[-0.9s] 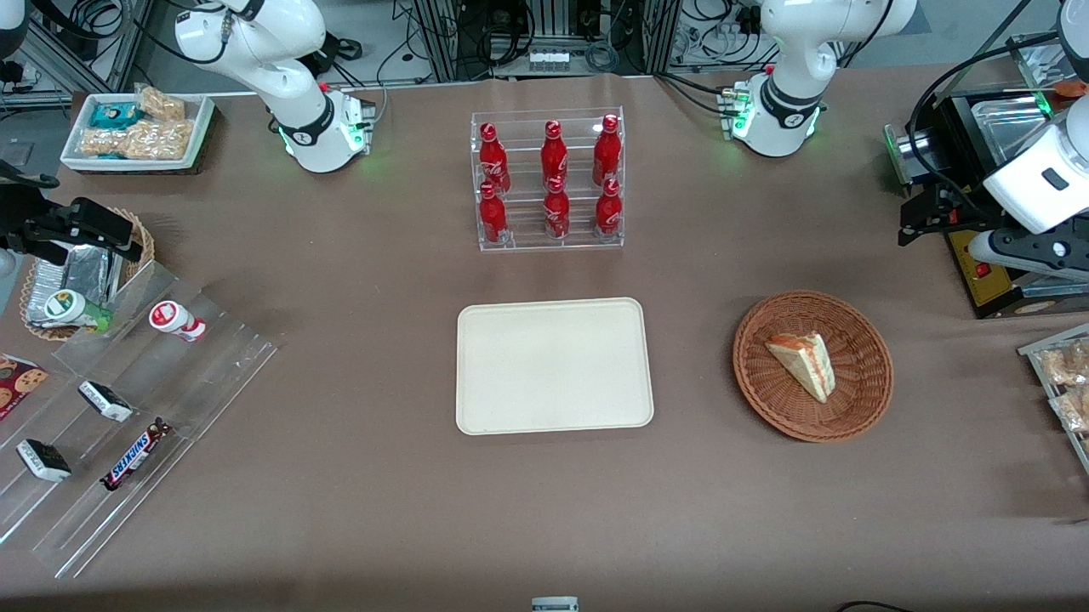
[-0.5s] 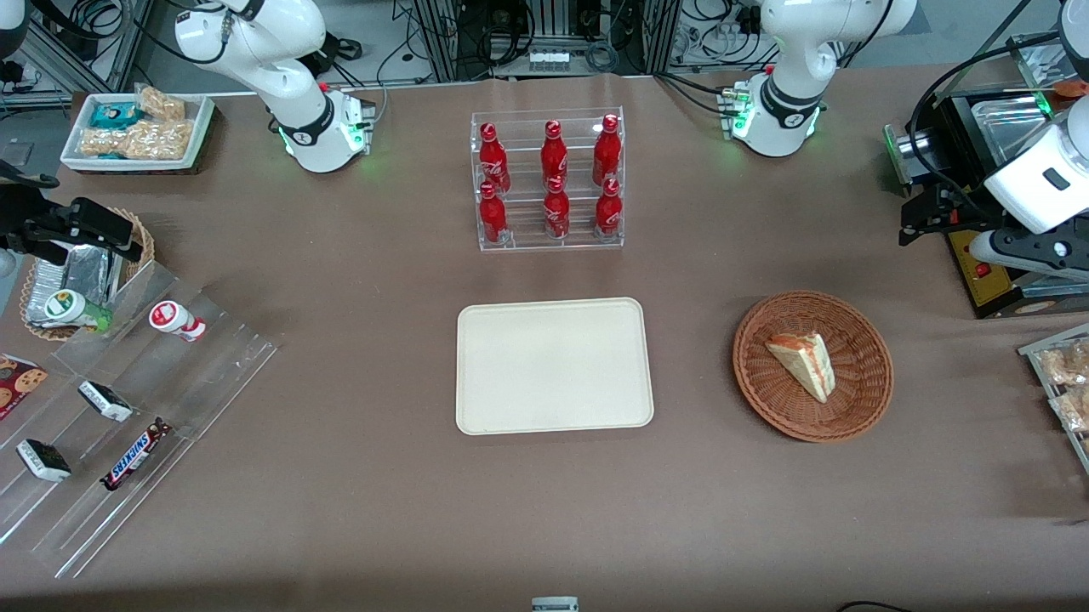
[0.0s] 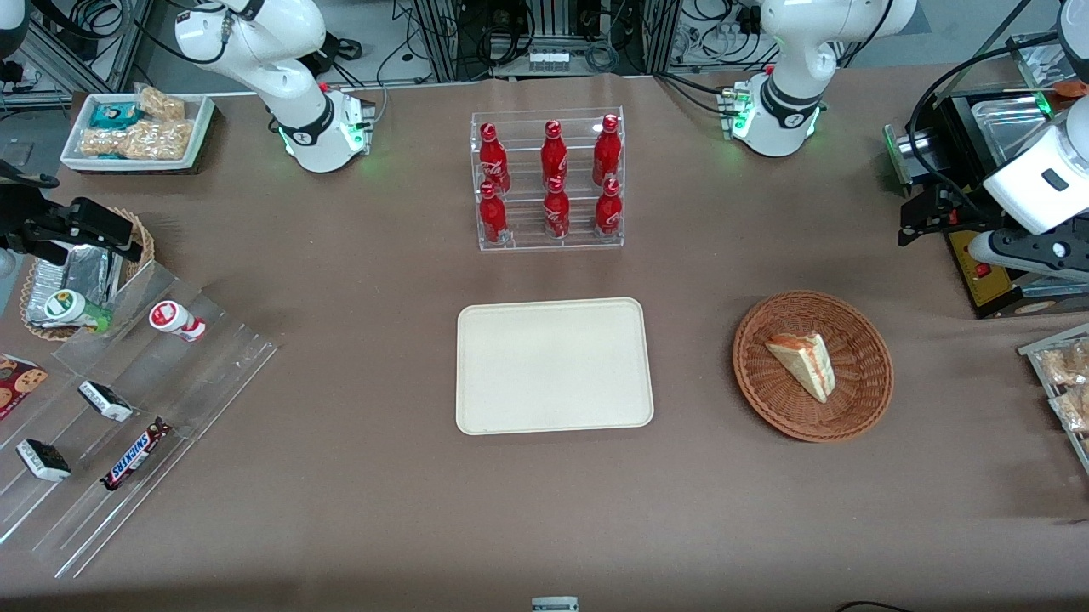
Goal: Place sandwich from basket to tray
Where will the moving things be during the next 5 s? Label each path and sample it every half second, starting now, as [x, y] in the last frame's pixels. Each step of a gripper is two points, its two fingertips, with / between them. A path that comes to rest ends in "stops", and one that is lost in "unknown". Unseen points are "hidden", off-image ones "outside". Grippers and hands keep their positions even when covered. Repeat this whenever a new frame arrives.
triangular sandwich: [805, 364] [805, 364] [805, 364] [805, 364] [805, 364] [805, 368] [776, 372] [649, 376] [592, 376] [553, 374] [548, 372]
gripper: [904, 240]/[974, 254] [883, 272]/[946, 284] [839, 317]/[893, 322] [808, 343]/[850, 321] [795, 360]/[823, 327] [799, 361]/[809, 347] [771, 358]/[780, 350] [640, 357]/[647, 353] [561, 359]/[568, 358] [555, 355]/[562, 353] [541, 355]/[575, 349]

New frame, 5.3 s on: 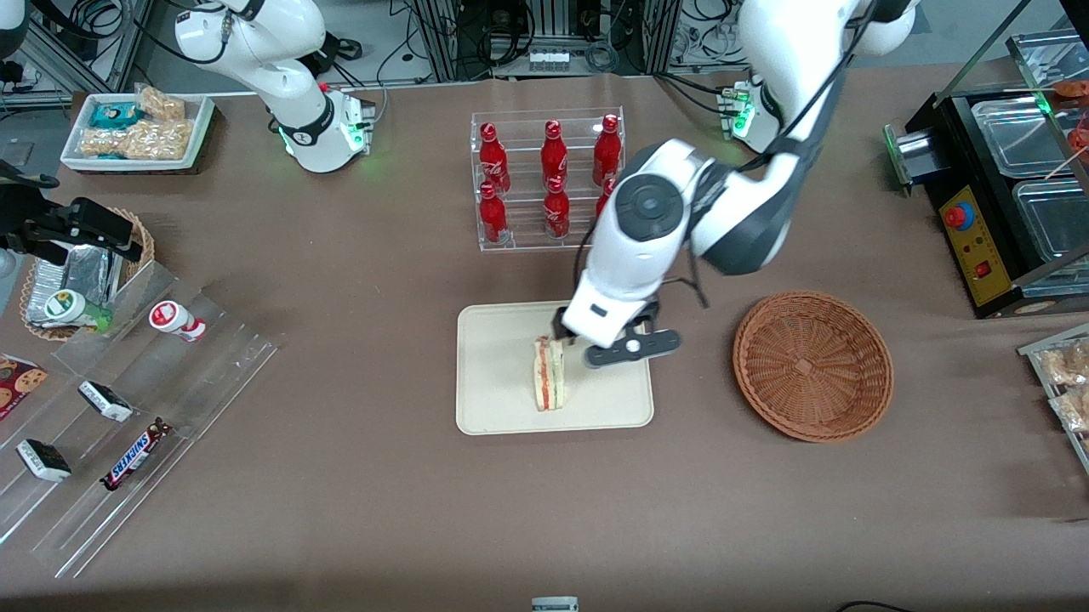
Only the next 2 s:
gripper: [572, 342]/[625, 330] [694, 350]/[751, 341] [828, 320]/[887, 320] [878, 284]/[944, 286] [904, 255]/[974, 263]

